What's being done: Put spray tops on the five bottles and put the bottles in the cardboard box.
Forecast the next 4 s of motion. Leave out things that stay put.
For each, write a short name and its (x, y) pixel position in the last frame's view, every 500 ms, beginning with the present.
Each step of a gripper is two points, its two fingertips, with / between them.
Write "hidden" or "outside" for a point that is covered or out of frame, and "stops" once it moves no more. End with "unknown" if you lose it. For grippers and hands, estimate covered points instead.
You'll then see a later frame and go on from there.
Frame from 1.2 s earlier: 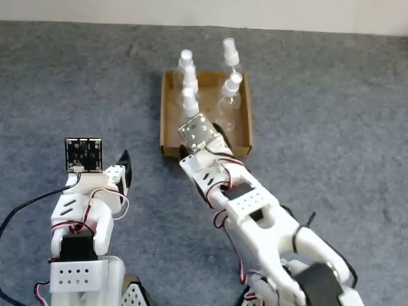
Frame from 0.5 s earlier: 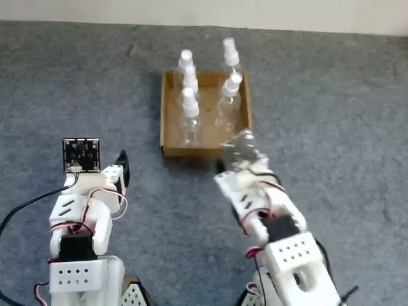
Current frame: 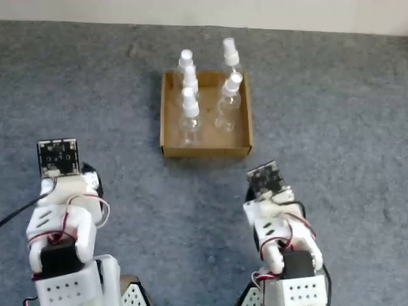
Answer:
left gripper: (66, 168)/(84, 163) (83, 187)/(92, 185) (98, 205)/(104, 205) (100, 222)/(105, 222) stops
right gripper: (252, 185)/(262, 182) (252, 202)/(258, 200) (252, 219)/(258, 217) stops

